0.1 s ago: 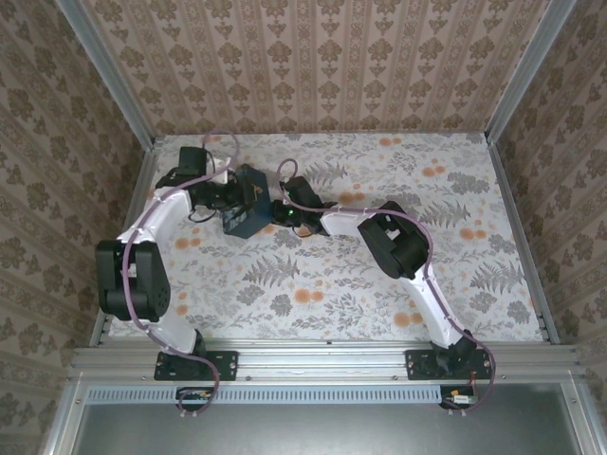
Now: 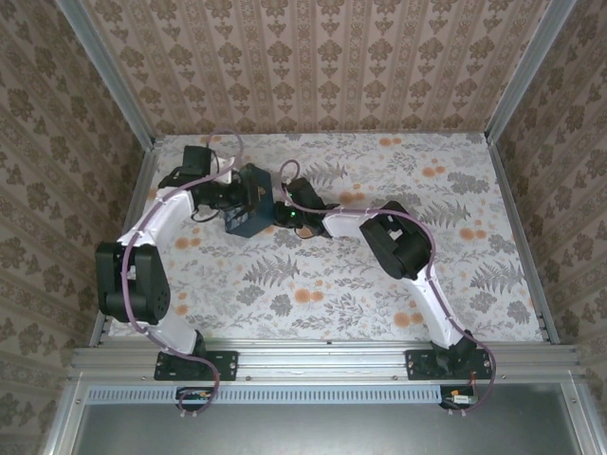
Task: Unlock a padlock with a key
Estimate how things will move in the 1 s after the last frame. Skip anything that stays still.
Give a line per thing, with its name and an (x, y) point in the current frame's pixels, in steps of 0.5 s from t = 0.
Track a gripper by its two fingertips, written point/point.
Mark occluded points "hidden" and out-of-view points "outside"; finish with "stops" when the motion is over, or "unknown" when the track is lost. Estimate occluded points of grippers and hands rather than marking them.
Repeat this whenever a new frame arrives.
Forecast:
blue patterned box: (249, 200) (275, 215) (275, 215)
robot's left gripper: (253, 198)/(261, 195) (258, 198)/(267, 195) (197, 230)/(229, 230)
robot's right gripper: (263, 214)/(269, 215) (312, 227)/(323, 226) (386, 196)/(420, 196)

